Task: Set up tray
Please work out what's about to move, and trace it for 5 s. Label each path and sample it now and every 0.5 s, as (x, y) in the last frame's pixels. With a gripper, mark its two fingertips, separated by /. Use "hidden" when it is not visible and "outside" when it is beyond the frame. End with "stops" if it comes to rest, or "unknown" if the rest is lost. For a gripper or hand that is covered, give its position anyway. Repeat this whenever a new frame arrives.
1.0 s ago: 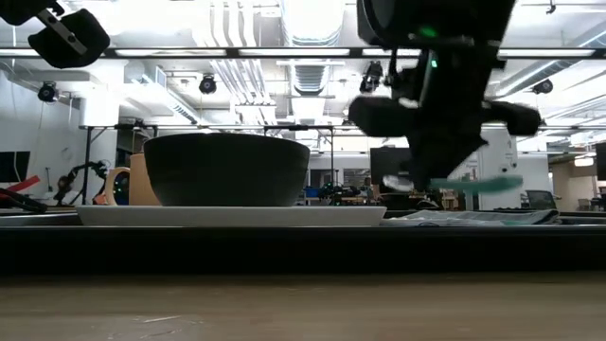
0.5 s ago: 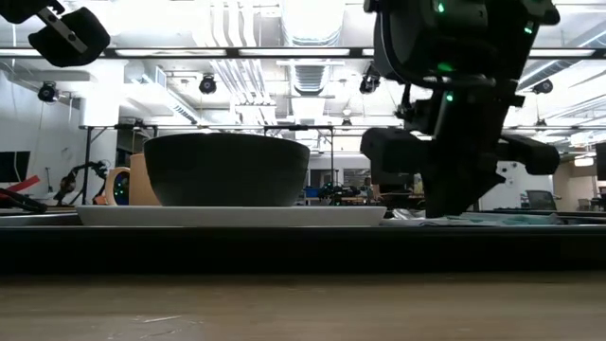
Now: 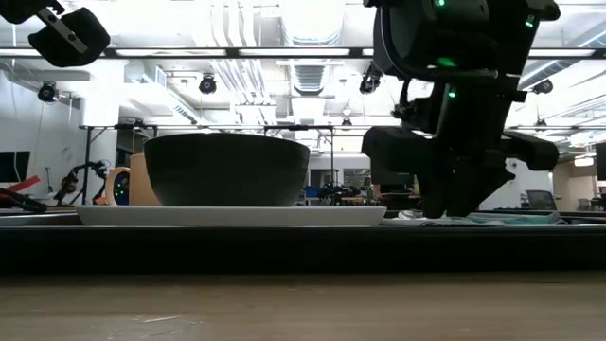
robot's left gripper: outside outside outside (63, 19)/(58, 15) (81, 22)/(76, 19) (52, 3)/outside outside outside (58, 9)/(52, 6) (55, 9)/(49, 6) outside
robot's right gripper: (431, 226)/(448, 225) (427, 164)/(443, 159) (440, 69)/(453, 66) (494, 103)/(493, 108) (556, 20)/(538, 32) outside outside outside outside outside outside

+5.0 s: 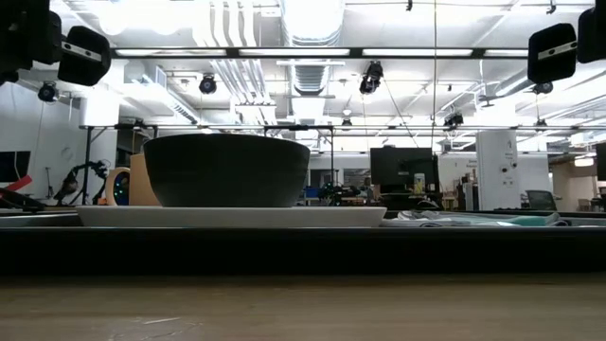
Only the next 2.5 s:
robot's left gripper: outside (42, 12)/(35, 8) (46, 37)/(39, 34) (47, 68)/(40, 65) (46, 94)/(39, 91) (44, 107)/(38, 105)

